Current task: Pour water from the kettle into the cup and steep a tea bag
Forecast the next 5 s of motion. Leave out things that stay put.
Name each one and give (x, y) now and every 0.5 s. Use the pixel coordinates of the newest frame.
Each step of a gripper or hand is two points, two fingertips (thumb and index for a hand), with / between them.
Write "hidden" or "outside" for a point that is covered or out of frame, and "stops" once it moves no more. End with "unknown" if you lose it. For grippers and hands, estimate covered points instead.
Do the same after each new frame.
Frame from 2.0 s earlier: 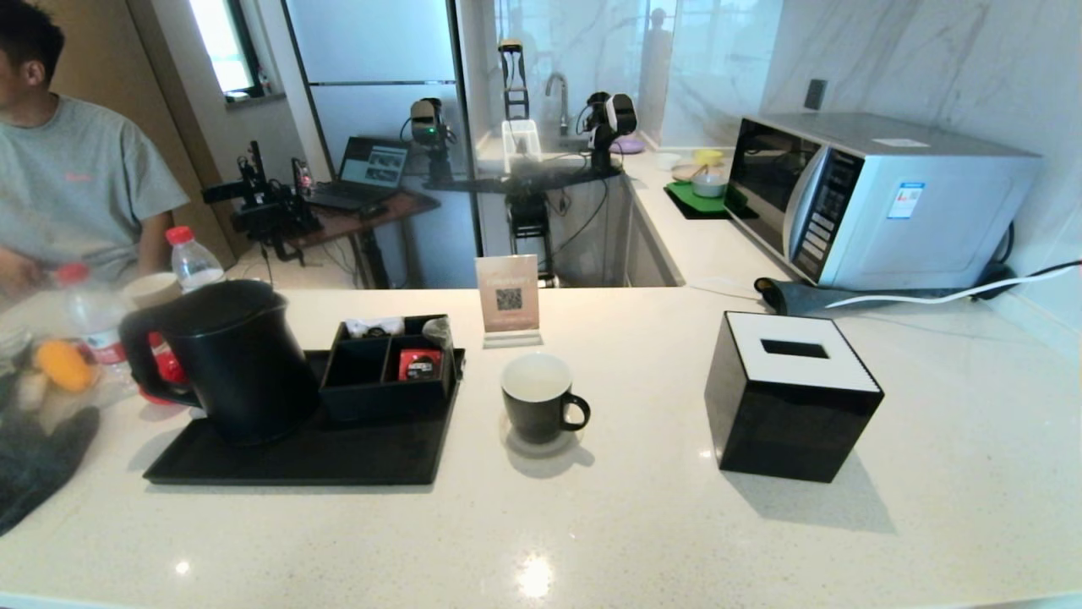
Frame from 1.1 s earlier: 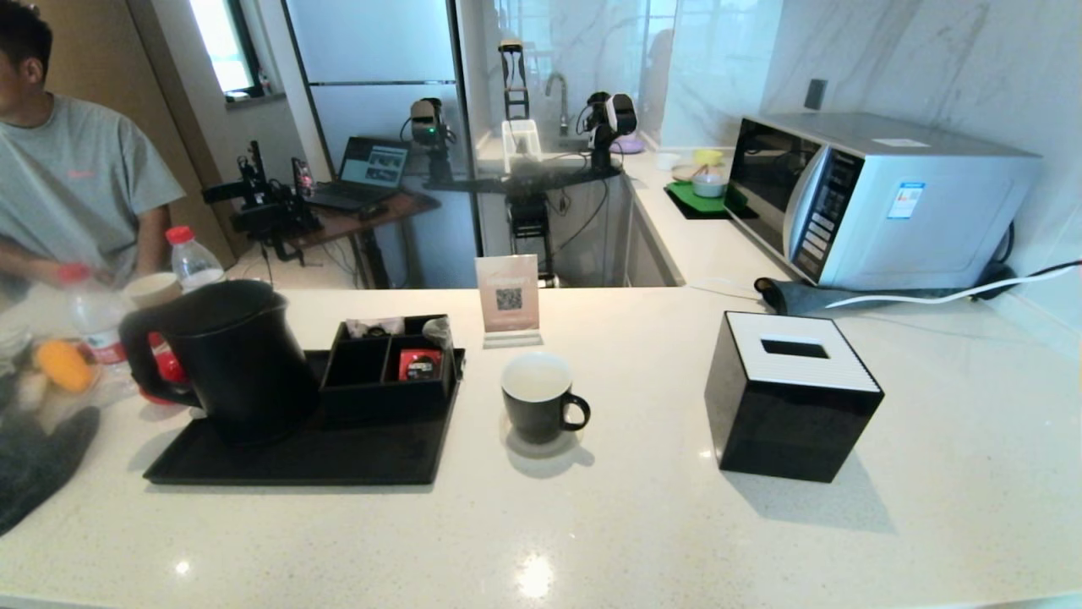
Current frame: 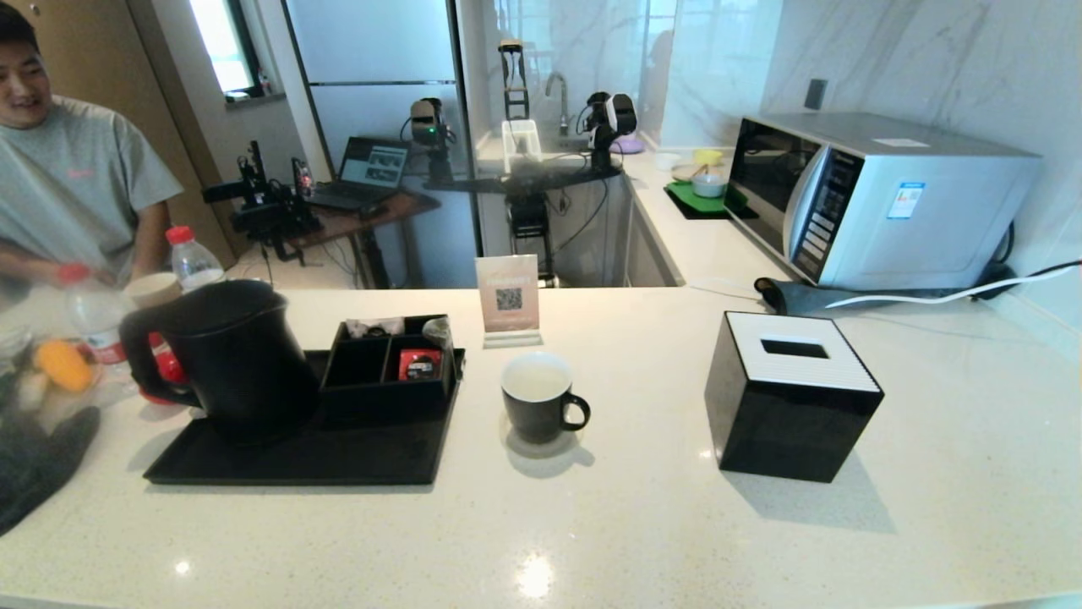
hand on the right: (71, 267)/(79, 279) (93, 261)/(102, 277) (74, 252)/(78, 269) (57, 261)/(61, 275) (28, 285)/(36, 297) outside outside outside outside outside (179, 212)/(194, 218)
robot's left gripper: outside outside outside (17, 424)/(20, 423) (32, 430)/(81, 419) (36, 425)/(122, 410) (37, 399)/(128, 391) (44, 384)/(136, 379) (65, 374)/(152, 374) (84, 364)/(167, 366) (98, 353)/(178, 357)

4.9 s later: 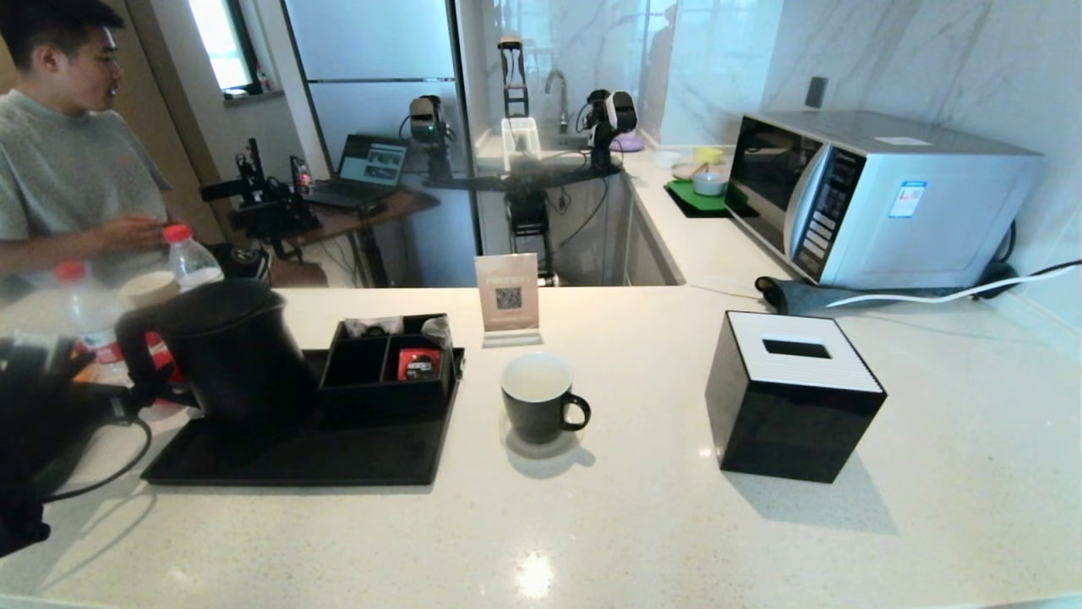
hand on the right: (159, 220)/(174, 227) (301, 164)/(314, 169) (301, 167)/(313, 172) (301, 164)/(315, 169) (304, 170)/(316, 173) (306, 172)/(318, 174) (305, 168)/(316, 166) stops
robot's left gripper: (94, 355)/(175, 358) (117, 338)/(194, 344) (118, 320)/(195, 327) (118, 314)/(195, 322) (116, 314)/(192, 319) (115, 311)/(192, 316) (126, 309)/(201, 315) (139, 307)/(200, 313) (161, 309)/(178, 310) (165, 305)/(181, 307) (161, 300)/(178, 302)

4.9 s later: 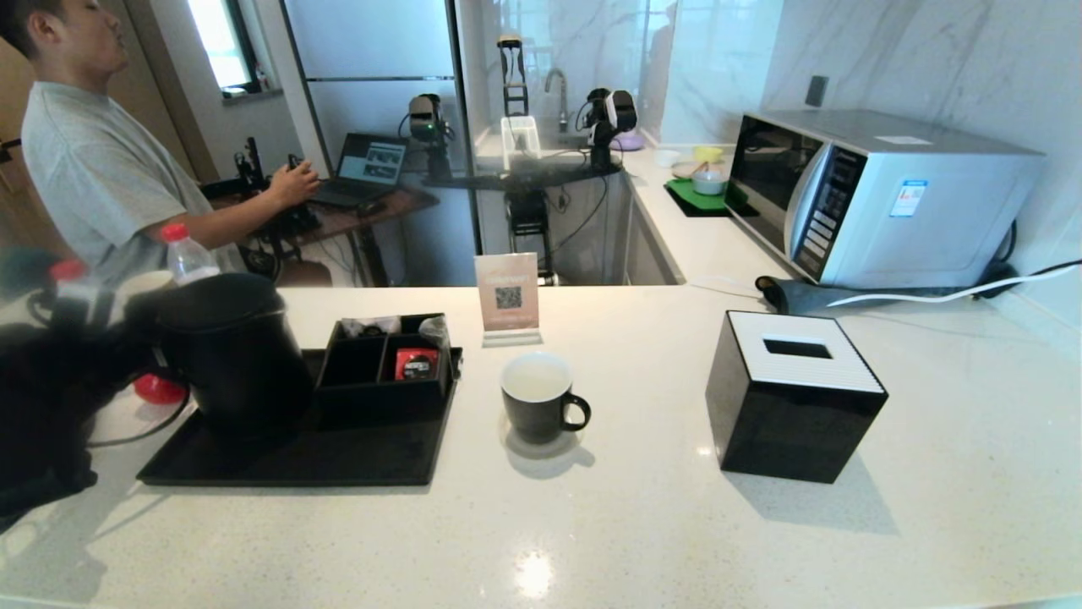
black electric kettle: (228, 354) (209, 355) (196, 361) (182, 366) (177, 372) (195, 379) (212, 386) (267, 394) (333, 395) (371, 379) (390, 378)
hand on the right: (303, 169)/(311, 164) (299, 166)/(308, 161) (311, 148)/(320, 144) (324, 129)/(333, 125) (336, 115)/(347, 111) (348, 113)/(359, 110) (360, 112)/(372, 108) (369, 117)/(381, 115) (372, 119)/(384, 117) (372, 121)/(384, 120) (362, 115)/(374, 113)
robot's left gripper: (162, 302)/(179, 303) (139, 298)/(157, 299) (115, 287)/(134, 288) (95, 292)/(116, 292) (71, 302)/(95, 303) (92, 306)/(117, 308) (116, 301)/(140, 303) (175, 298)/(200, 302) (234, 301)/(259, 306) (275, 288)/(300, 292) (289, 288)/(314, 294)

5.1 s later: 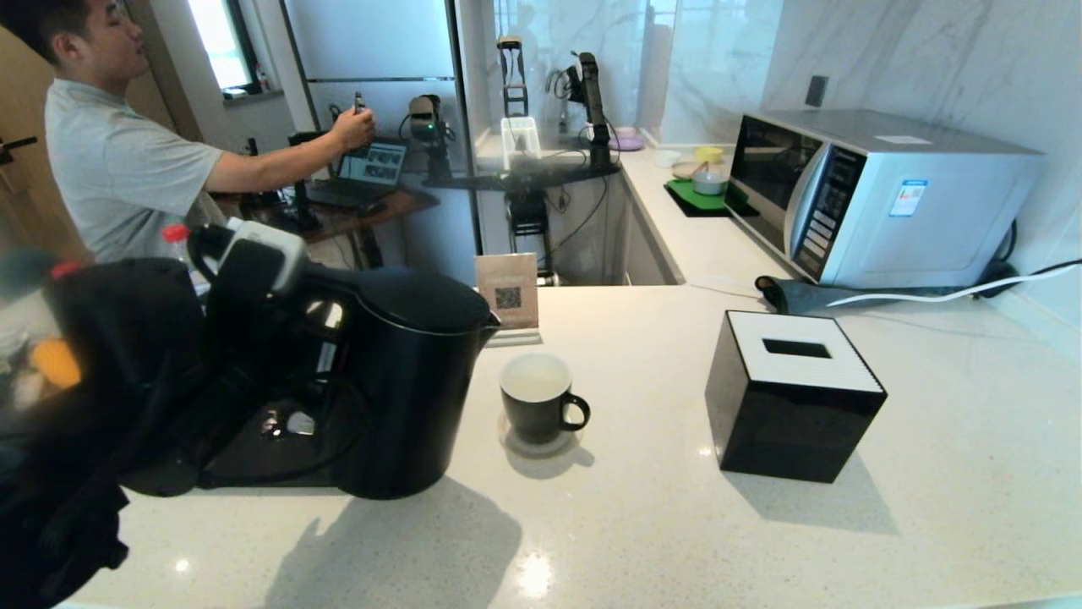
black electric kettle: (394, 379) (399, 389) (394, 382) (395, 382) (402, 374) (403, 372) (406, 374) (411, 369) (416, 376) stops
hand on the right: (358, 113)/(370, 110) (314, 108)/(326, 104) (308, 125)/(320, 122) (309, 133)/(326, 127) (314, 140)/(328, 130) (326, 150)/(338, 141) (340, 157)/(353, 151) (349, 163)/(362, 154) (355, 166)/(370, 159) (356, 167)/(370, 162) (349, 167)/(362, 164)
hand on the left: outside outside (191, 130)/(194, 124) (223, 157)/(233, 154) (230, 159)/(240, 155) (240, 155)/(250, 148) (245, 152)/(255, 144) (254, 150)/(264, 142) (264, 149)/(276, 142) (262, 149)/(274, 142) (253, 151)/(263, 146)
robot's left gripper: (295, 289)/(319, 295) (308, 296)/(332, 303) (300, 294)/(324, 301) (307, 294)/(331, 301) (318, 283)/(341, 291) (328, 282)/(349, 291) (333, 283)/(353, 292) (342, 278)/(362, 288) (352, 279)/(371, 290) stops

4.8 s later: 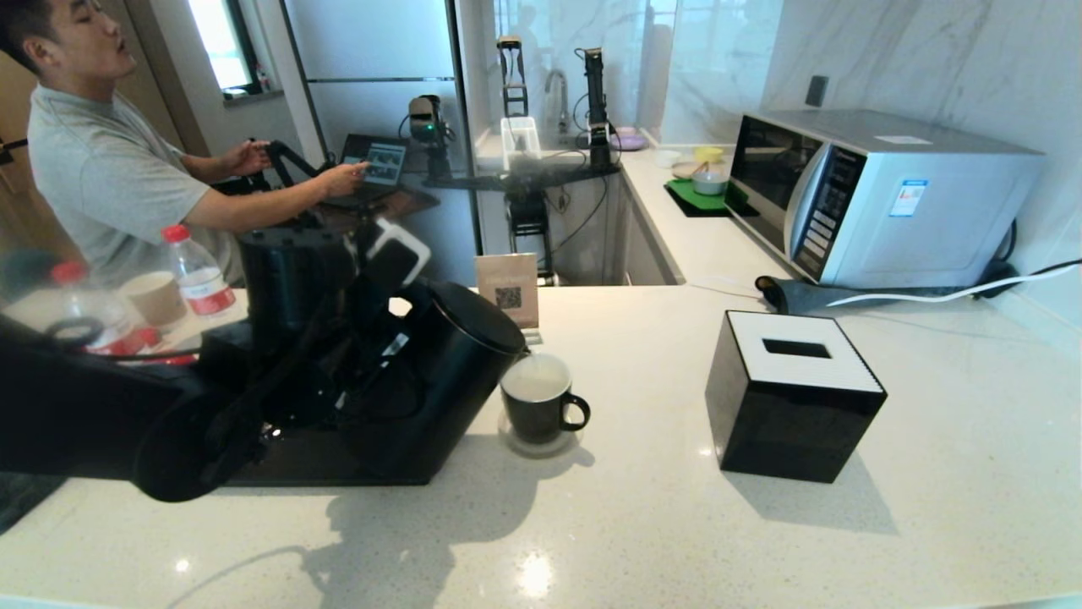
purple cloth: (619, 137) (618, 137) (607, 135) (589, 129) (572, 125) (562, 124) (555, 125) (551, 126) (550, 127) (554, 124) (564, 119)
hand on the right: (353, 167)/(367, 164) (343, 165)/(354, 163) (332, 156)/(345, 153) (326, 145)/(340, 143) (327, 135)/(341, 135) (331, 129)/(345, 129) (337, 124)/(352, 123) (339, 121)/(354, 120) (337, 120)/(353, 120) (335, 124)/(351, 125) (331, 132)/(349, 136)
hand on the left: (259, 149)/(269, 144) (245, 154)/(255, 149) (235, 161)/(245, 156) (232, 168)/(242, 163) outside outside outside outside outside outside outside

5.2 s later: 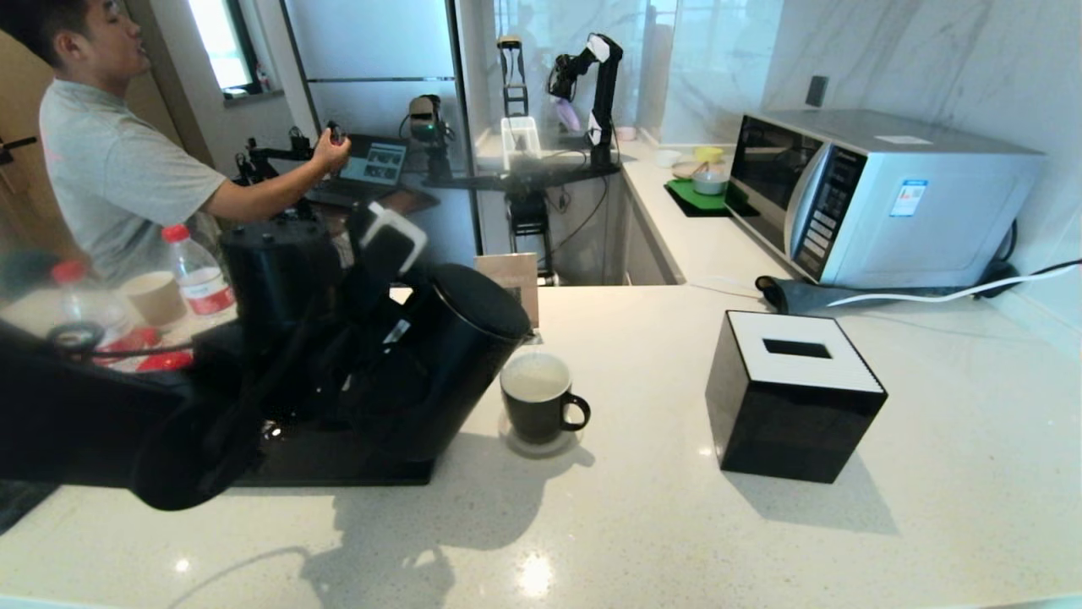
black electric kettle: (423, 362) (402, 353) (381, 345) (286, 331) (180, 317) (111, 325) (135, 352) (172, 357) (194, 346) (214, 347) (225, 355)
purple cloth: (568, 117) (577, 113) (585, 109) (596, 117) (606, 128) (617, 135) (623, 138) stops
robot's left gripper: (359, 263)/(379, 274) (345, 259)/(367, 268) (289, 246)/(316, 253) (170, 235)/(206, 238) outside/(8, 256) outside outside (38, 343)/(67, 335) (71, 315)/(96, 309) (111, 331)/(134, 326) (138, 355)/(159, 350)

